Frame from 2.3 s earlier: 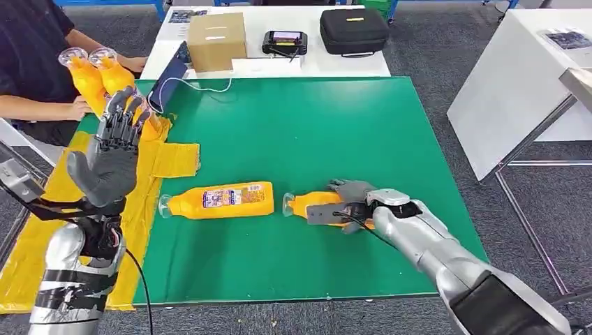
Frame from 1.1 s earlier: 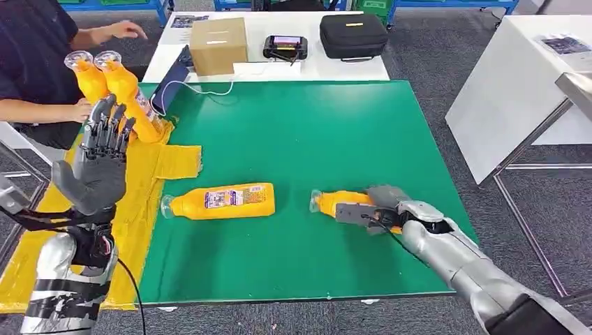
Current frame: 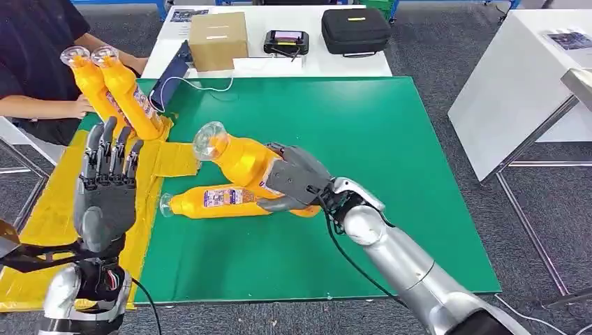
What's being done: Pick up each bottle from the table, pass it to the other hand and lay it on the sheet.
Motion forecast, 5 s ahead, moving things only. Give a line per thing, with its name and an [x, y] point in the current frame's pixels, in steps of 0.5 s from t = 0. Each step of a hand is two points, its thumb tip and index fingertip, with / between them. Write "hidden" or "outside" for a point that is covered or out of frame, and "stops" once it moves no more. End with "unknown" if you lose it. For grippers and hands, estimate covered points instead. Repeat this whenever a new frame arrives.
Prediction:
orange detergent bottle: [260, 172] [227, 190] [195, 205] [185, 221] [175, 238] [164, 250] [154, 239] [144, 228] [69, 223] [49, 222] [92, 227]
left robot hand: [92, 210]/[96, 125] [142, 247]/[107, 156] [148, 254]/[111, 165] [147, 252]/[111, 180] [145, 250]/[111, 194] [146, 247]/[114, 205] [154, 237]/[129, 201] [162, 228]/[145, 196] [124, 228]/[118, 189] [124, 225]/[129, 188] [162, 231]/[169, 201]
right robot hand: [260, 204]/[268, 146] [229, 219]/[235, 160] [204, 240]/[201, 177] [195, 257]/[192, 192] [185, 273]/[184, 208] [187, 281]/[187, 215] [232, 249]/[236, 190] [277, 217]/[286, 164] [283, 212]/[286, 164] [295, 232]/[292, 185] [311, 245]/[306, 197]

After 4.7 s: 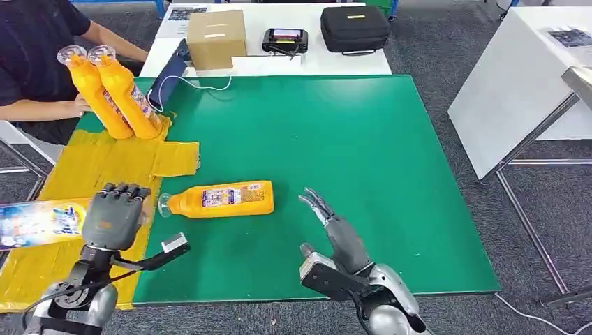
orange detergent bottle: [60, 221] [114, 231] [131, 226] [131, 230] [131, 231] [101, 193] [50, 128] [58, 98] [82, 95] stops
orange detergent bottle: [97, 95] [97, 95] [97, 95] [97, 95] [97, 95] [97, 95] [97, 95] [101, 95] [108, 95] stops
orange detergent bottle: [128, 95] [128, 95] [128, 95] [128, 95] [128, 95] [128, 95] [128, 95] [130, 95] [137, 93] stops
left robot hand: [138, 223]/[146, 190] [178, 236]/[184, 208] [191, 235]/[195, 205] [196, 256]/[193, 205] [187, 252]/[187, 197] [148, 254]/[147, 190] [95, 271]/[86, 187] [94, 253]/[83, 168] [63, 210]/[70, 158] [38, 201]/[56, 170] [45, 215]/[62, 188]
right robot hand: [303, 246]/[300, 197] [315, 244]/[310, 196] [316, 242]/[311, 193] [309, 240]/[303, 193] [310, 239]/[304, 194] [309, 239]/[302, 189] [303, 239]/[296, 178] [333, 252]/[324, 185] [352, 250]/[339, 184] [347, 243]/[332, 177] [343, 241]/[327, 177]
human hand on the left: [86, 96]/[97, 108] [85, 96]/[96, 108] [87, 97]/[97, 108] [82, 91]/[89, 102] [94, 156]/[86, 175] [82, 174]/[80, 198] [47, 129]/[69, 154] [62, 112]/[86, 138] [69, 96]/[87, 114] outside outside

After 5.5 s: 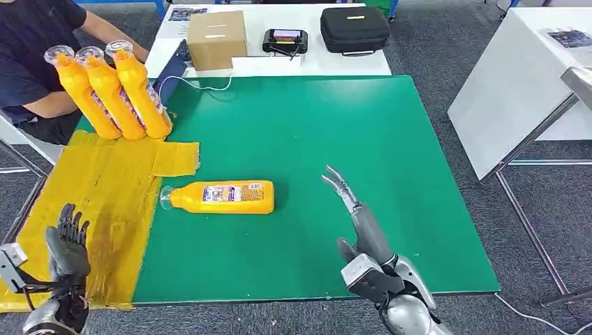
orange detergent bottle: [84, 94] [84, 94] [84, 94] [84, 94] [84, 94] [67, 107] [51, 119] [86, 150] [140, 174] [104, 143] [67, 111]
orange detergent bottle: [221, 197] [221, 197] [221, 197] [256, 192] [271, 190] [271, 191] [271, 192] [272, 192] [279, 193] [293, 193] [308, 194]
left robot hand: [52, 230]/[68, 205] [84, 227]/[102, 205] [128, 214]/[144, 194] [174, 205]/[191, 186] [192, 204]/[213, 180] [207, 199]/[229, 174] [222, 195]/[245, 168] [161, 182]/[188, 140] [58, 164]/[89, 101] [61, 160]/[91, 96] [64, 155]/[93, 90]
right robot hand: [339, 240]/[323, 177] [340, 240]/[323, 177] [334, 242]/[314, 179] [327, 250]/[309, 188] [326, 249]/[306, 186] [322, 245]/[302, 182] [318, 240]/[298, 177] [314, 229]/[308, 166] [313, 216]/[323, 157] [312, 221]/[314, 166] [312, 225]/[304, 175]
human hand on the left: outside outside outside outside outside outside outside [42, 132]/[52, 153] [86, 149]/[93, 163] [56, 117]/[66, 121] [26, 86]/[38, 80]

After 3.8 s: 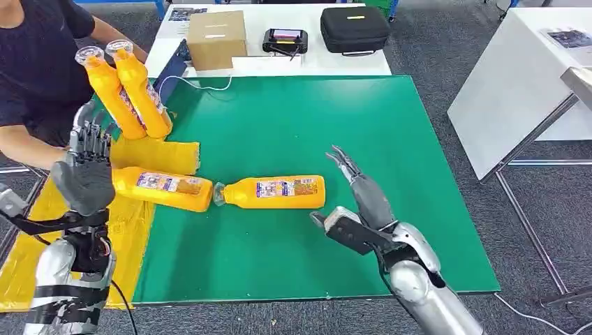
orange detergent bottle: [154, 187] [118, 155] [82, 124] [45, 93] [89, 93] [90, 94] [91, 94] [89, 93] stops
orange detergent bottle: [273, 192] [287, 193] [302, 194] [316, 194] [328, 202] [331, 204] [333, 204] [330, 172] [309, 135] [254, 155] [198, 185]
left robot hand: [57, 166]/[88, 104] [60, 161]/[90, 98] [63, 157]/[92, 93] [66, 153]/[94, 87] [70, 155]/[97, 93] [69, 151]/[97, 92] [69, 146]/[98, 90] [85, 168]/[102, 111] [127, 213]/[108, 152] [164, 225]/[121, 167] [172, 235]/[132, 177]
right robot hand: [313, 215]/[327, 154] [312, 219]/[317, 163] [312, 223]/[308, 172] [312, 228]/[299, 180] [331, 225]/[328, 179] [340, 228]/[337, 184] [349, 229]/[344, 187] [343, 206]/[348, 166] [314, 182]/[334, 136] [277, 197]/[282, 146] [239, 218]/[228, 168]
human hand on the left: [98, 161]/[104, 180] [68, 130]/[76, 138] [38, 99]/[49, 96] [8, 68]/[22, 55] [68, 67]/[70, 52] outside outside outside outside outside outside

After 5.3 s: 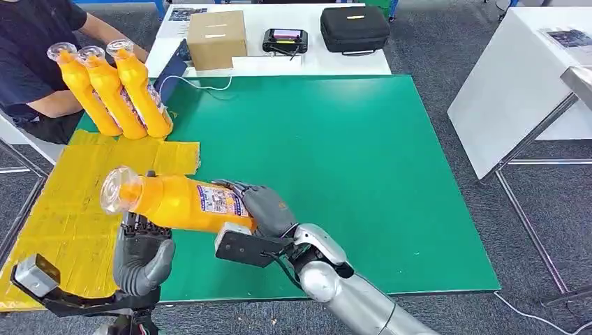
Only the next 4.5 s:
orange detergent bottle: [183, 203] [168, 234] [156, 259] [160, 260] [150, 251] [79, 212] [60, 201] [93, 222] [125, 232] [139, 230]
left robot hand: [169, 242]/[130, 185] [161, 260]/[133, 192] [155, 275]/[135, 205] [157, 277]/[134, 231] [153, 272]/[130, 222] [115, 245]/[102, 190] [110, 234]/[105, 182] [134, 251]/[142, 210] [151, 265]/[161, 215] [169, 242]/[157, 185]
right robot hand: [226, 231]/[214, 182] [209, 256]/[198, 208] [197, 276]/[186, 229] [204, 278]/[188, 231] [226, 283]/[202, 230] [304, 297]/[302, 232] [351, 299]/[350, 228] [354, 292]/[349, 221] [352, 290]/[348, 220] [344, 292]/[342, 224]

